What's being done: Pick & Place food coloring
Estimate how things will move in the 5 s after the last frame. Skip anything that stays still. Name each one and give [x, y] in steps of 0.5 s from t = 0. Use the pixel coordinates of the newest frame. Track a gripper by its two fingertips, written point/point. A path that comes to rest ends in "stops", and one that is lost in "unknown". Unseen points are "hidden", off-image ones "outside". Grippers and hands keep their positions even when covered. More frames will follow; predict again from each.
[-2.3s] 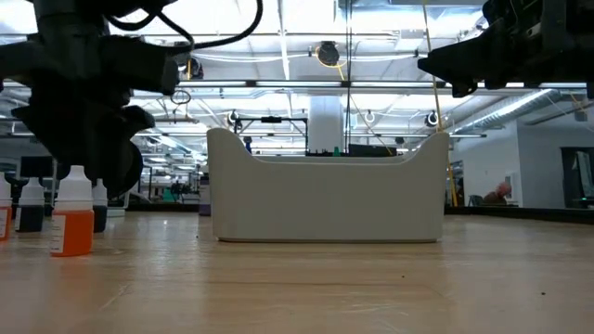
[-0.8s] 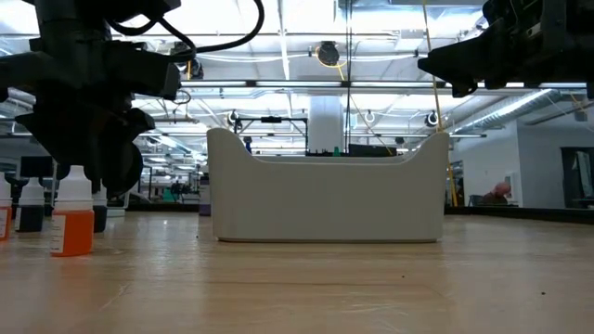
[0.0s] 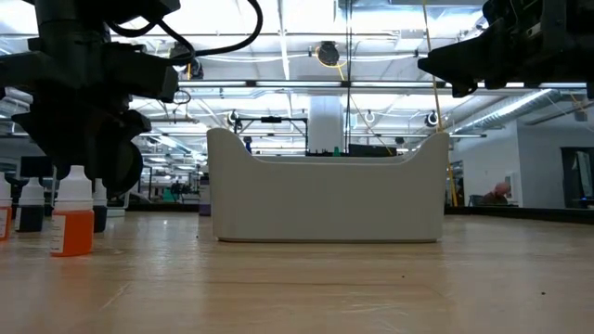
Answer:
robot's left gripper: [114, 197]/[92, 198] [114, 197]/[93, 198] [110, 197]/[98, 198] [108, 197]/[101, 197] [112, 198]/[93, 197] [112, 198]/[95, 198] [102, 219]/[81, 222] [102, 210]/[81, 210] stops

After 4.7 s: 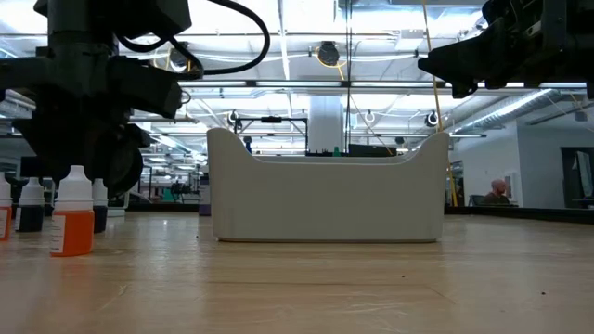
dark red food coloring bottle: [97, 208] [97, 208] [100, 208] [102, 208] [103, 208] [132, 159] [200, 101] [263, 139] hidden hidden hidden
robot's left gripper: [99, 211]/[80, 210] [103, 206]/[84, 205] [111, 204]/[93, 203] [119, 203]/[104, 203] [113, 204]/[102, 203] [122, 181]/[116, 180] [224, 61]/[221, 58] [266, 133]/[261, 132] [266, 180]/[261, 180] [268, 196]/[263, 195] [273, 196]/[256, 195]

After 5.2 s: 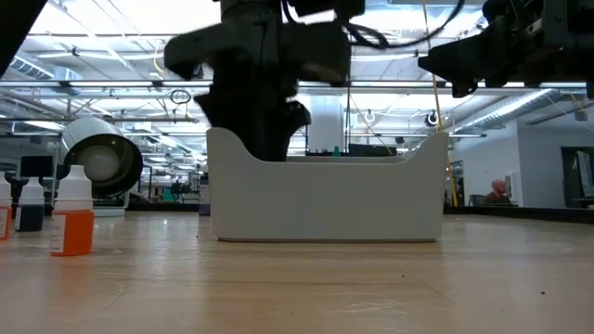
dark blue food coloring bottle: [31, 207] [31, 207] [31, 207] [31, 207] [31, 207] [31, 207] [33, 206] [37, 205] [41, 204] [102, 157] [200, 81]
robot's left gripper: [273, 188]/[253, 185] [221, 102]/[207, 91] [126, 158]/[107, 156] [56, 166]/[50, 167] [44, 184]/[51, 182] [25, 202]/[27, 207] [27, 200]/[28, 206] [34, 204]/[33, 205] [36, 204]/[36, 204] [108, 157]/[107, 155] [217, 58]/[216, 54]
robot's right gripper: [423, 54]/[417, 61] [423, 55]/[417, 62] [423, 74]/[419, 78] stops

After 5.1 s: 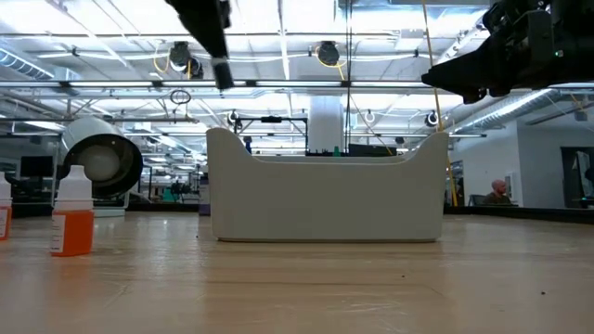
robot's left gripper: [230, 63]/[229, 60] [278, 122]/[276, 121] [266, 168]/[264, 168] [253, 198]/[250, 198] [254, 202]/[249, 203] [257, 194]/[249, 194] [234, 126]/[228, 118] [81, 124]/[70, 121] [27, 191]/[25, 195] [6, 196]/outside [11, 196]/[2, 195]

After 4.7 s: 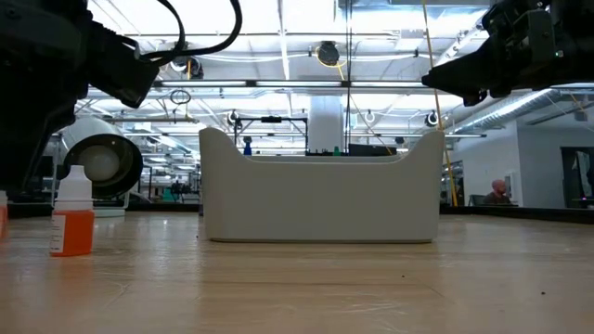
robot's left gripper: [7, 196]/outside [7, 195]/outside outside outside outside outside outside outside [2, 209]/outside outside outside

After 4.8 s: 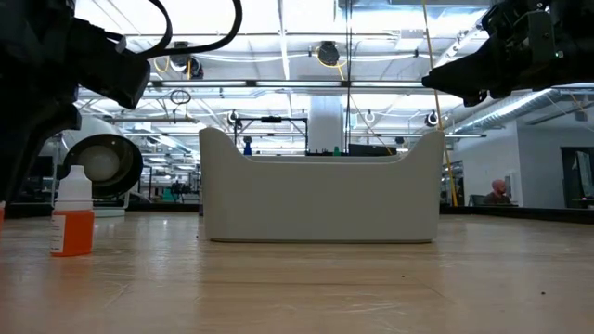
orange food coloring bottle: [0, 212] [9, 195] [148, 92] hidden hidden hidden hidden hidden hidden hidden hidden
robot's left gripper: outside [18, 195]/[11, 195] [159, 97]/[157, 95] [267, 76]/[266, 73] [277, 137]/[276, 135] [282, 180]/[281, 180] [283, 197]/[282, 197] [282, 192]/[280, 191] [233, 122]/[231, 112] [120, 105]/[81, 81] [108, 173]/[67, 166]

